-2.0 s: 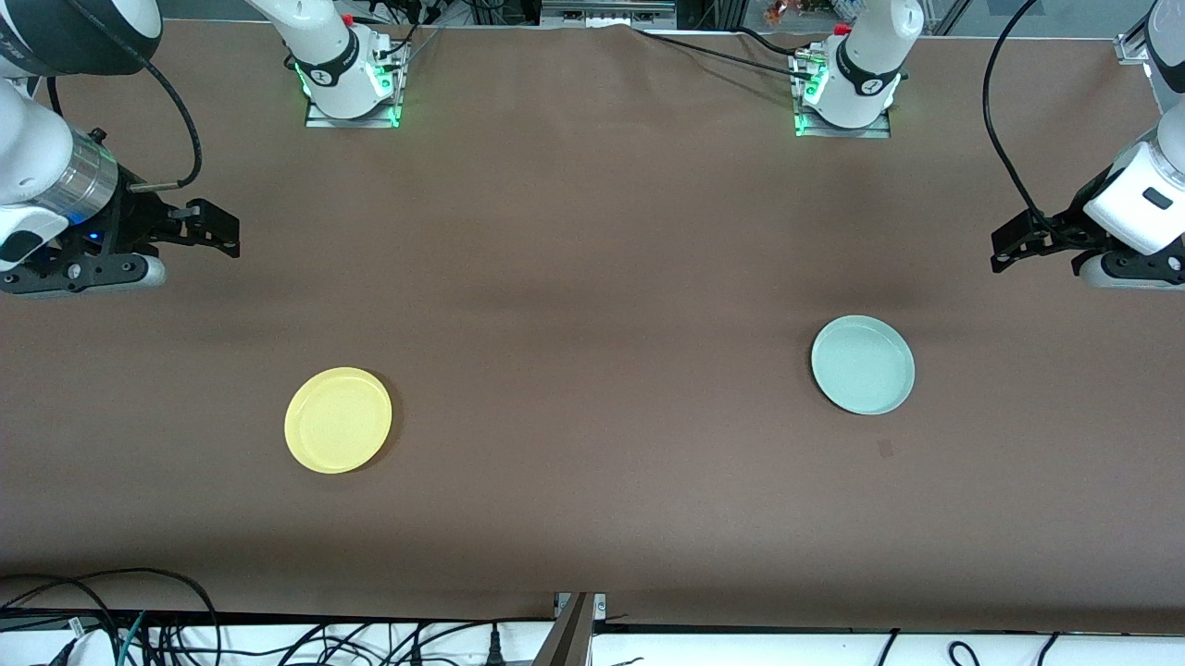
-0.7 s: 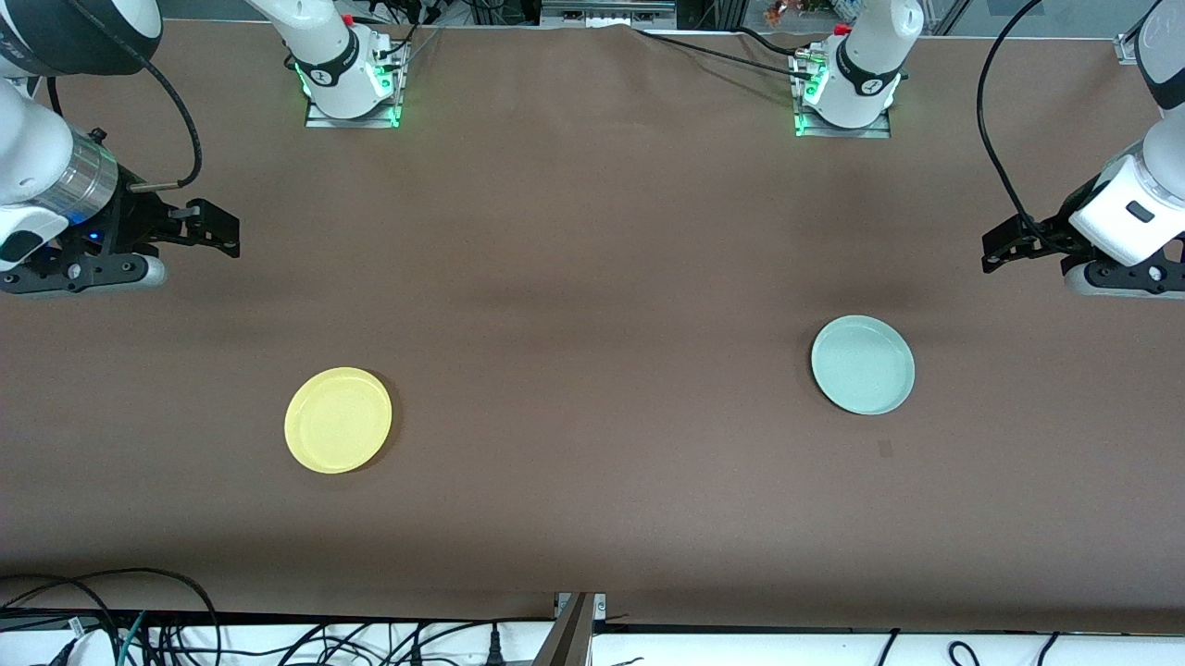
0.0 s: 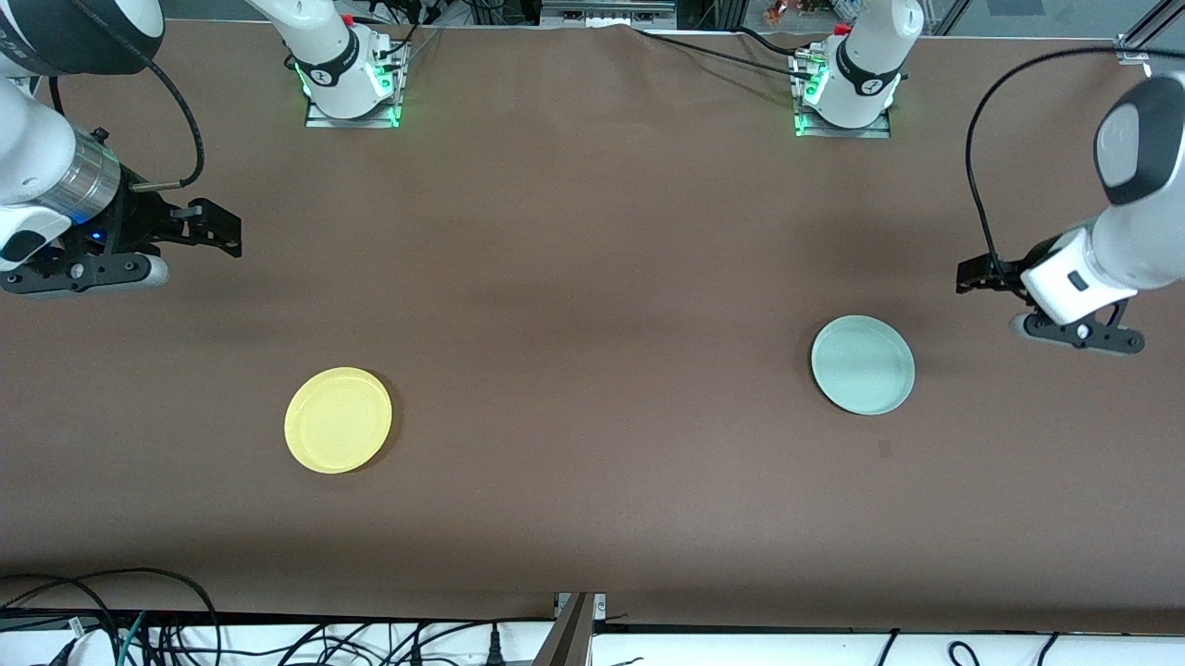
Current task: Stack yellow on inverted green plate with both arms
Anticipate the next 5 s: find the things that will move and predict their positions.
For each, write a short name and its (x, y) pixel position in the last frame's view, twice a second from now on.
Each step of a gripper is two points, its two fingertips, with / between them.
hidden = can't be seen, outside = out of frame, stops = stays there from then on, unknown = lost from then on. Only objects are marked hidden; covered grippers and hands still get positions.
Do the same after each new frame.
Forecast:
pale green plate: (863, 364) (863, 364) (863, 364) (863, 364) (863, 361) (861, 354) (837, 350) (780, 346) (743, 327) (700, 317) (684, 312)
robot's left gripper: (960, 286)/(1024, 298) (943, 339)/(997, 361) (902, 360)/(947, 385) (888, 364)/(930, 389) (893, 372)/(912, 383) (900, 382)/(901, 383) (904, 385)/(906, 386) (835, 364)/(837, 365) (772, 335)/(774, 335) (720, 311)/(721, 312) (695, 300)/(696, 300)
robot's right gripper: (162, 258)/(236, 251) (170, 258)/(244, 249) (170, 258)/(244, 250) (171, 259)/(245, 250) (172, 260)/(246, 252) (173, 260)/(246, 252) (173, 260)/(246, 252) (173, 261)/(246, 252) (173, 265)/(245, 256) (181, 283)/(252, 273) (198, 328)/(262, 319)

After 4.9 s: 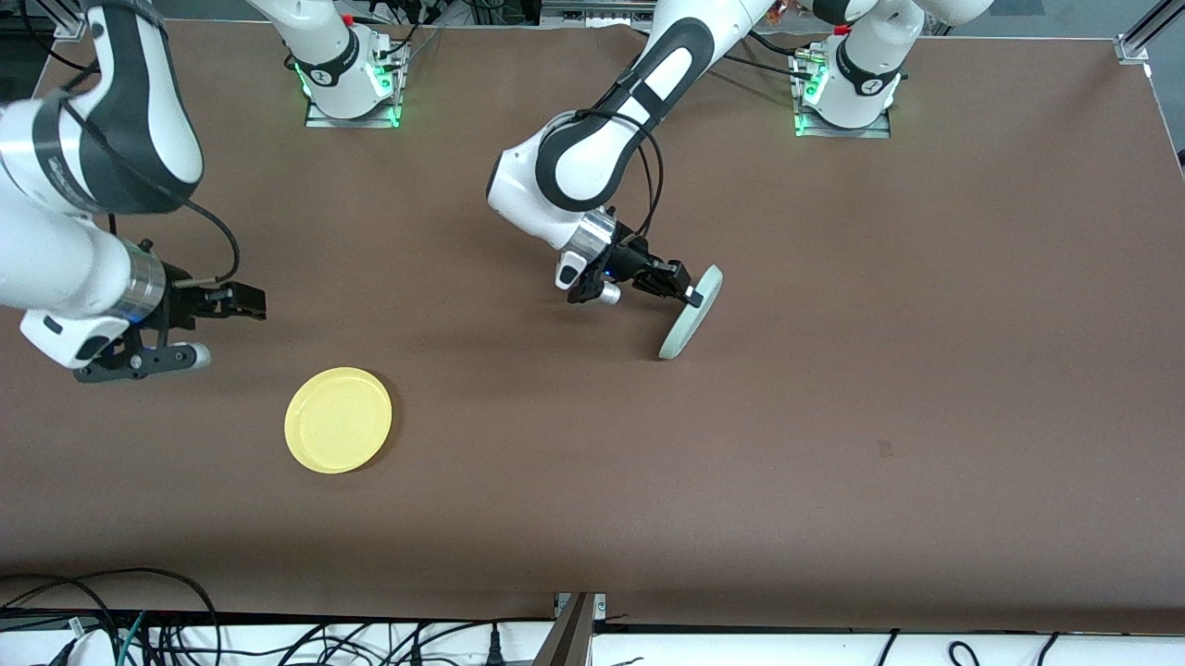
pale green plate: (691, 313) (641, 305) (619, 310) (620, 314) (620, 314) (620, 314) (620, 314) (620, 314) hidden (620, 314) (620, 314)
yellow plate: (339, 420) (339, 420) (339, 420) (339, 420) (354, 419) (413, 405) (471, 391) (535, 371) (600, 332) (623, 311) (620, 308)
robot's left gripper: (701, 302)/(702, 302) (620, 295)/(637, 295) (552, 292)/(601, 292) (616, 336)/(672, 327) (770, 337)/(839, 328) (924, 306)/(1000, 312) (1021, 290)/(1098, 295) (987, 258)/(1064, 266) stops
robot's right gripper: (195, 321)/(260, 312) (225, 387)/(281, 379) (252, 420)/(302, 413) (278, 432)/(308, 427) (292, 432)/(294, 432) (311, 435)/(312, 435) (395, 410)/(397, 410) (478, 365)/(479, 365) (560, 319)/(561, 319) (576, 303)/(577, 303) (571, 302)/(572, 302)

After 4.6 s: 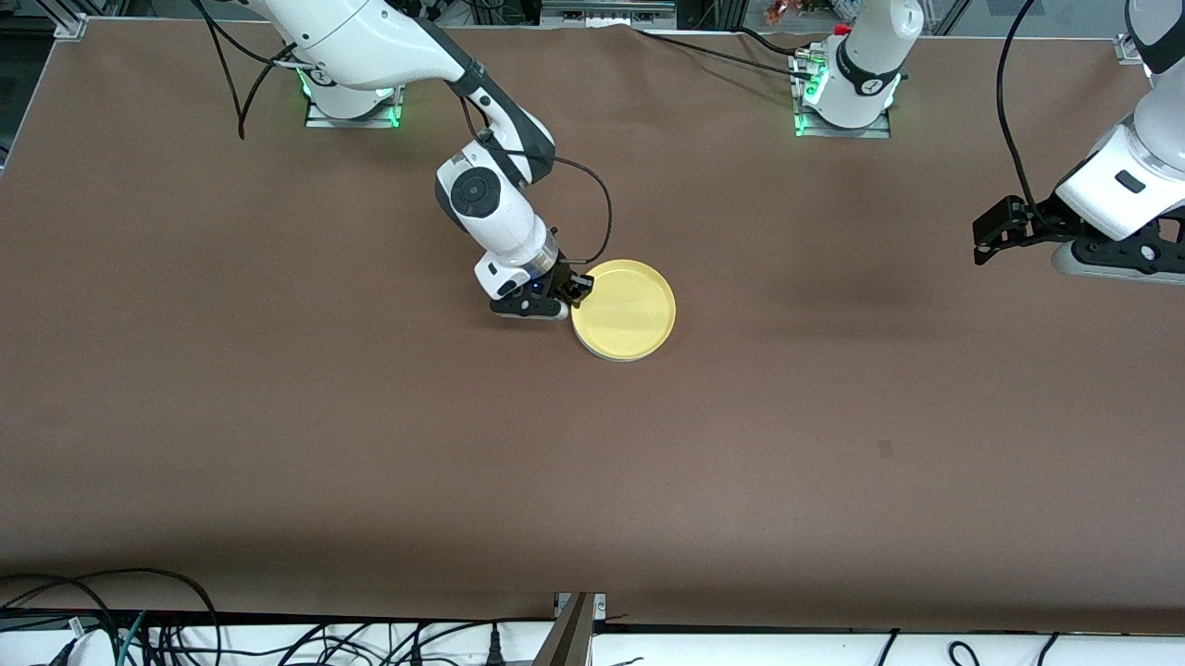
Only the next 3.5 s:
robot's right gripper: (575, 303)/(576, 303) (570, 301)/(571, 301) (558, 299)/(582, 302) (521, 303)/(567, 310) (427, 321)/(479, 337) (296, 281)/(355, 299) (232, 279)/(292, 300) (186, 259)/(249, 270)

